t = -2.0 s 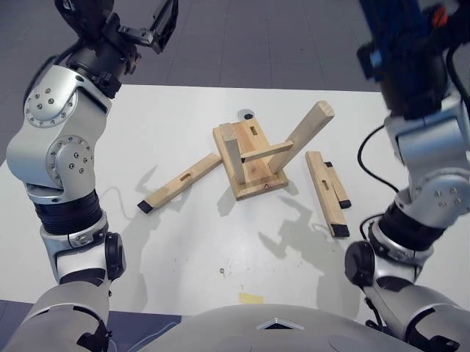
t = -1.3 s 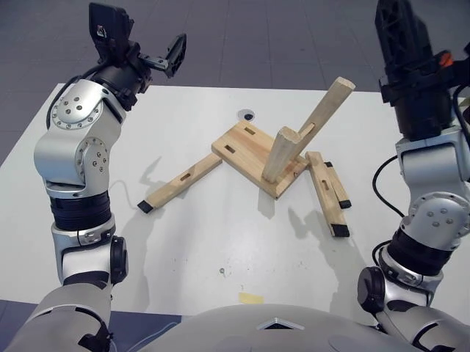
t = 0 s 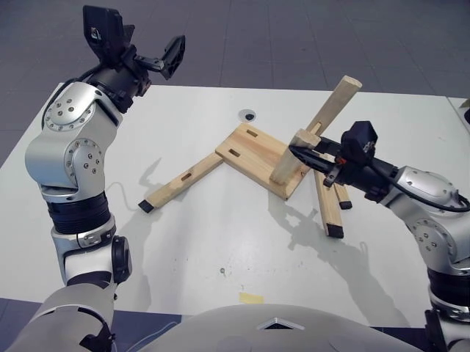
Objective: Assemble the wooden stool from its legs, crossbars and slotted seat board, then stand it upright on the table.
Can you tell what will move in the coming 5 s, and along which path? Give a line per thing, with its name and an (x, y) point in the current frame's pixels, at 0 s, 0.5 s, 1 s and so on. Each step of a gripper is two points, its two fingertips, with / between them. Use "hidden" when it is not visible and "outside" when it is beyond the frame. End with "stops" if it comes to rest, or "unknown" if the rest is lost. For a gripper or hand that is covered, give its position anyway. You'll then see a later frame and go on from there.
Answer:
slotted seat board with two legs and crossbar attached: (283, 148) (292, 164) (296, 162) (295, 151) (302, 136) (302, 136) (292, 143) (280, 150) (268, 158) stops
slotted wooden leg with black tip: (181, 182) (166, 198) stops
slotted wooden leg with black tip: (327, 194) (325, 194) (325, 193) (330, 193) (352, 188) (352, 188) (352, 188) (352, 188) (352, 188) (352, 188) (341, 188)
short wooden crossbar with black ends: (339, 186) (341, 186) (340, 186) (342, 186) (361, 182) stops
left gripper: (134, 26)/(184, 35) (132, 32)/(181, 42) (141, 40)/(188, 53) (147, 49)/(193, 64) (151, 51)/(196, 67) (158, 56)/(203, 74) (144, 57)/(192, 72) (125, 56)/(176, 67) (107, 56)/(160, 62) (105, 77)/(154, 84) (122, 94)/(167, 102)
right gripper: (289, 147)/(308, 135) (325, 181)/(342, 161) (332, 168)/(336, 152) (321, 136)/(336, 88) (329, 134)/(369, 98) (278, 153)/(311, 132) (284, 151)/(316, 139) (304, 144)/(336, 139) (325, 136)/(356, 139) (362, 155)/(401, 153) (347, 174)/(384, 166)

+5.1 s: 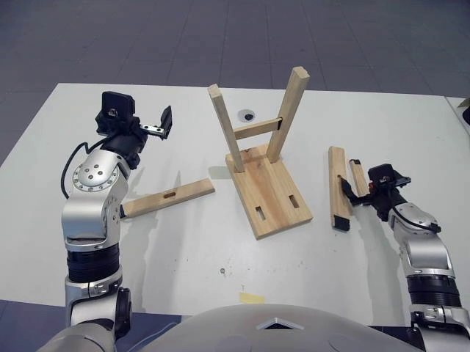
short wooden crossbar with black ends: (361, 182) (361, 182) (360, 182) (356, 182) (348, 158) (349, 52) (302, 28) (261, 42) (258, 51) (264, 48) (217, 43)
left gripper: (126, 98)/(170, 106) (126, 100)/(170, 106) (121, 105)/(168, 111) (108, 107)/(163, 111) (93, 96)/(152, 97) (56, 16)/(117, 16) (147, 0)/(199, 0) (219, 0)/(263, 0) (250, 0)/(279, 1) (260, 0)/(271, 2) (198, 20)/(208, 21)
right gripper: (341, 177)/(377, 169) (357, 163)/(397, 161) (348, 188)/(380, 178) (345, 190)/(365, 186) (346, 173)/(360, 168) (344, 84)/(364, 76) (301, 63)/(322, 50) (265, 81)/(285, 67) (259, 90)/(279, 78) (265, 93)/(287, 80) (266, 99)/(299, 80)

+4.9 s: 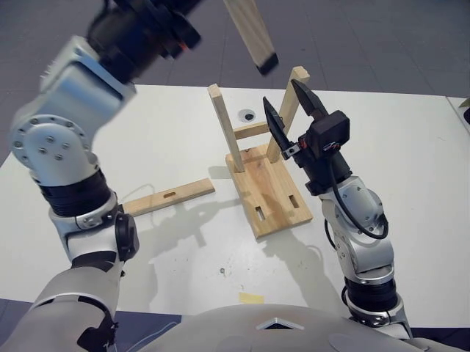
slotted wooden leg with black tip: (166, 198) (166, 198) (166, 201) (189, 219) (187, 219) (187, 211) (182, 198) (182, 198) (180, 198) stops
short wooden crossbar with black ends: (248, 22) (96, 127) (135, 182) (168, 186) (173, 176) (177, 186) (170, 173) (172, 172) (168, 174) stops
left gripper: (224, 0)/(235, 0) (93, 98)/(98, 103) (137, 158)/(142, 163) (168, 158)/(173, 164) (159, 144)/(167, 149) (165, 157)/(172, 160) (155, 143)/(162, 147) (155, 143)/(162, 146) (151, 147)/(159, 150) (133, 117)/(153, 120) (115, 88)/(147, 89)
right gripper: (264, 96)/(292, 79) (275, 109)/(330, 84) (276, 113)/(330, 87) (275, 116)/(328, 90) (276, 127)/(328, 104) (282, 129)/(334, 107) (281, 128)/(334, 106) (277, 128)/(329, 105) (274, 127)/(326, 102) stops

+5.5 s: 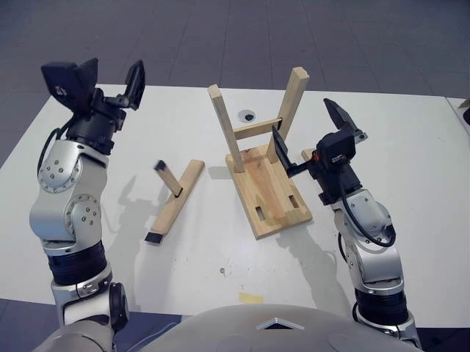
slotted wooden leg with black tip: (176, 201) (176, 201) (176, 201) (177, 201) (177, 201) (176, 200) (177, 199) (181, 199) (178, 133) (175, 50) (223, 15)
short wooden crossbar with black ends: (169, 179) (167, 179) (167, 179) (168, 178) (169, 178) (168, 177) (169, 177) (173, 178) hidden hidden (275, 2)
left gripper: (96, 58)/(141, 59) (147, 114)/(187, 122) (147, 106)/(188, 117) (153, 105)/(194, 121) (160, 116)/(199, 136) (151, 109)/(192, 135) (159, 175)/(187, 197) (165, 199)/(182, 217) (158, 134)/(181, 146) (149, 50)/(181, 55) (190, 19)/(220, 33)
right gripper: (272, 125)/(324, 98) (265, 127)/(316, 100) (265, 127)/(316, 100) (265, 127)/(316, 100) (266, 128)/(317, 102) (267, 131)/(318, 108) (271, 131)/(323, 112) (271, 132)/(324, 113) (277, 112)/(331, 91) (285, 88)/(340, 63) (287, 60)/(328, 46)

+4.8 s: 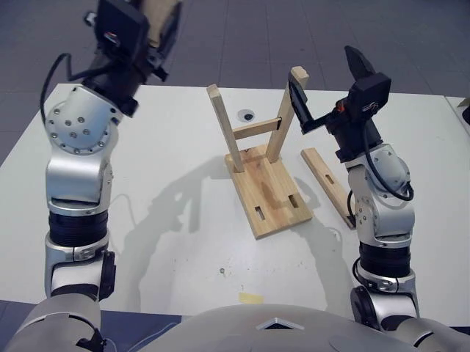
slotted seat board with two legs and crossbar attached: (265, 160) (265, 160) (265, 160) (265, 160) (265, 160) (265, 160) (266, 159) (268, 158) (269, 156) (260, 151) (257, 150)
slotted wooden leg with black tip: (173, 0) (277, 34) (294, 55) (306, 61) (305, 67) (339, 101) (358, 136) (347, 155) (340, 162) (327, 154) (325, 155)
short wooden crossbar with black ends: hidden (277, 7) (287, 29) (298, 37) (296, 42) (323, 83) (332, 132) (311, 167) (300, 184) (288, 174) (285, 176)
left gripper: (143, 0)/(181, 0) (239, 44)/(261, 73) (252, 73)/(272, 99) (262, 80)/(280, 106) (259, 81)/(276, 108) (163, 35)/(214, 46) (104, 4)/(178, 12) (125, 11)/(192, 32) (142, 18)/(205, 48) (151, 30)/(211, 57) (128, 43)/(189, 63)
right gripper: (289, 73)/(346, 46) (299, 38)/(316, 38) (348, 1)/(339, 11) (334, 8)/(336, 28) (327, 21)/(329, 38) (354, 69)/(358, 80) (363, 115)/(370, 120) (342, 140)/(351, 139) (327, 149)/(339, 146) (362, 43)/(372, 45) (378, 100)/(385, 103)

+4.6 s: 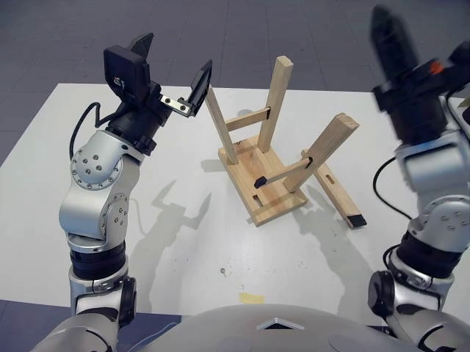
slotted wooden leg with black tip: (322, 153) (325, 155) (325, 155) (325, 155) (325, 155) (325, 155) (325, 155) (325, 155) (324, 156) (324, 156) (290, 171)
slotted wooden leg with black tip: (333, 188) (333, 188) (333, 188) (333, 182) (330, 139) (327, 30) (270, 22) (257, 43) (247, 54) (201, 94) (172, 108)
short wooden crossbar with black ends: (283, 172) (285, 176) (285, 176) (285, 176) (285, 176) (285, 176) (285, 176) (285, 176) (285, 176) (284, 176) (249, 176)
left gripper: (153, 33)/(211, 59) (127, 46)/(188, 65) (126, 63)/(186, 78) (139, 79)/(196, 92) (148, 69)/(205, 79) (165, 11)/(230, 13) (203, 0)/(261, 0) (224, 0)/(258, 0) (220, 9)/(241, 11) (200, 56)/(215, 65) (180, 75)/(191, 86)
right gripper: (376, 7)/(385, 9) (368, 120)/(379, 120) (328, 199)/(355, 190) (335, 207)/(354, 198) (335, 170)/(356, 161) (323, 77)/(359, 54) (280, 87)/(314, 61) (271, 104)/(301, 80) (280, 104)/(313, 83) (337, 91)/(388, 75) (320, 115)/(368, 91)

